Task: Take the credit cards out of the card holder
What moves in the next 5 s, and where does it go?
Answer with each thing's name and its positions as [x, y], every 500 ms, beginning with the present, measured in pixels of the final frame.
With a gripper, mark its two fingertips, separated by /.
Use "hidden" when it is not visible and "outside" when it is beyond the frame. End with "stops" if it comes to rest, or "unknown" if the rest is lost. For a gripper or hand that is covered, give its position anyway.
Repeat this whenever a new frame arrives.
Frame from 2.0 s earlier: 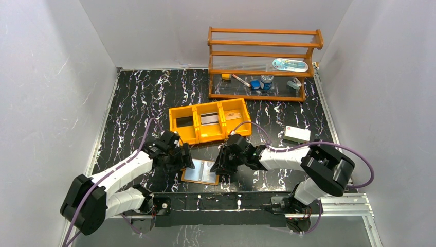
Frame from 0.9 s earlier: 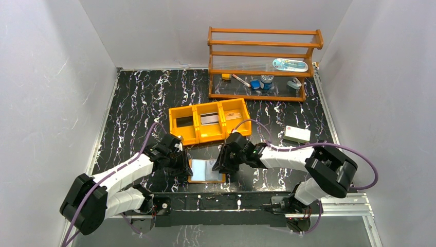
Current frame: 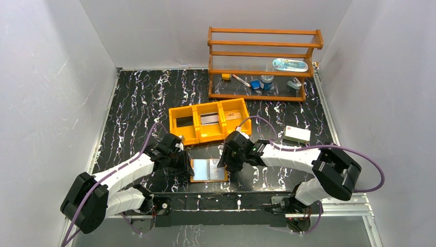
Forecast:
robot's right gripper: [218, 166]/[226, 168] [215, 167]/[222, 169] [216, 167]/[224, 169] [216, 167]/[224, 169] [214, 168]/[220, 170] [210, 165]/[216, 167] [217, 168]/[225, 171] [215, 168]/[221, 170] [210, 164]/[216, 167] [217, 168]/[225, 170] [215, 167]/[221, 169]

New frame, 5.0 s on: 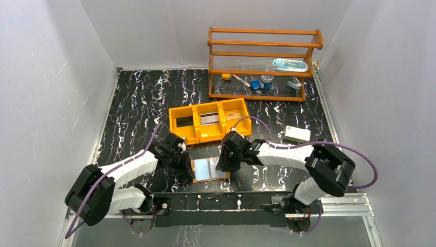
robot's left gripper: [192, 177]/[194, 176] [189, 175]/[196, 173] [190, 155]/[200, 153] [190, 164]/[196, 162] [193, 164]/[198, 162] [196, 166]/[200, 164] [196, 169]/[200, 168] [197, 170]/[200, 168] [192, 168]/[196, 166] [186, 164]/[193, 161] [198, 165]/[204, 163]
robot's right gripper: [216, 168]/[222, 170] [215, 162]/[224, 164] [217, 163]/[228, 164] [212, 165]/[226, 165] [214, 165]/[226, 164] [210, 164]/[222, 163] [208, 168]/[221, 168] [205, 167]/[215, 167] [197, 168]/[206, 169] [203, 165]/[214, 166] [213, 165]/[222, 168]

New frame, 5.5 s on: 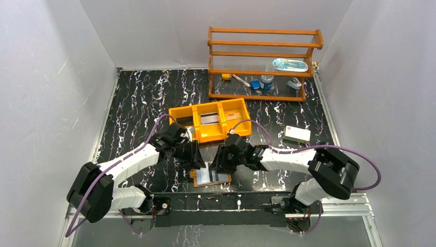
grey card with black stripe: [219, 173] [218, 173] [217, 173] [215, 173] [214, 173] [215, 173] [216, 173] [217, 172] [217, 171] [216, 169] [220, 159]
robot's left gripper: [200, 168]/[205, 166] [199, 174]/[202, 173] [199, 176]/[201, 175] [199, 176]/[201, 175] [199, 176]/[201, 176] [199, 176]/[201, 176] [199, 176]/[202, 175] [203, 170]/[208, 169] [203, 176]/[205, 175] [203, 176]/[205, 176] [200, 175]/[203, 174]

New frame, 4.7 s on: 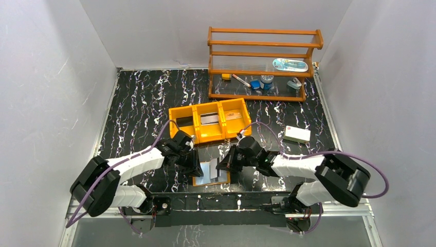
grey card with black stripe: [215, 169] [222, 155] [225, 140] [222, 129] hidden hidden hidden hidden [208, 119] stops
robot's left gripper: [200, 175]/[203, 174] [187, 154]/[200, 152] [146, 140]/[164, 130] [150, 142]/[168, 134] [152, 141]/[169, 132] [151, 141]/[169, 132] [149, 142]/[167, 133] [148, 142]/[166, 133] [151, 141]/[169, 133] [181, 146]/[192, 142] [202, 164]/[210, 163]
robot's right gripper: [217, 167]/[217, 167] [224, 155]/[224, 155] [226, 139]/[226, 139] [223, 129]/[223, 129] [210, 118]/[210, 118] [209, 114]/[209, 114] [209, 116]/[209, 116] [209, 122]/[210, 115] [207, 114]/[214, 105] [221, 154]/[228, 155] [221, 164]/[224, 166]

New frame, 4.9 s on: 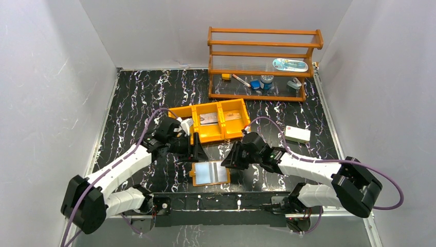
robot's left gripper: [199, 160]/[208, 159] [208, 167]/[216, 166] [209, 171]/[217, 170] [210, 174]/[215, 172] [210, 173]/[214, 172] [211, 173]/[212, 173] stops
robot's right gripper: [222, 164]/[226, 165] [220, 169]/[224, 171] [224, 172]/[227, 174] [224, 174]/[225, 174] stops

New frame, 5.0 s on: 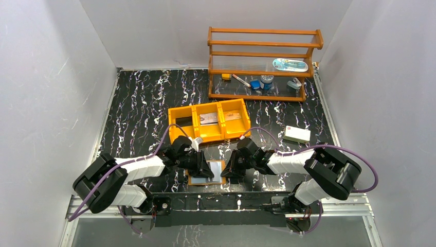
robot's left gripper: [212, 176]/[214, 176] [210, 175]/[212, 175] [209, 177]/[210, 176] [208, 177]/[210, 177] [209, 176]/[212, 174] [210, 171]/[210, 171] [205, 169]/[206, 169] [202, 167]/[203, 166] [203, 167]/[204, 167] [208, 170]/[209, 170] [203, 164]/[203, 164]
robot's right gripper: [222, 174]/[222, 174] [222, 174]/[222, 174] [221, 172]/[222, 172] [216, 167]/[217, 168] [217, 167]/[218, 168] [216, 167]/[217, 168] [217, 168]/[218, 169] [217, 168]/[219, 168] [210, 165]/[214, 166] [212, 171]/[215, 172] [214, 170]/[217, 172]

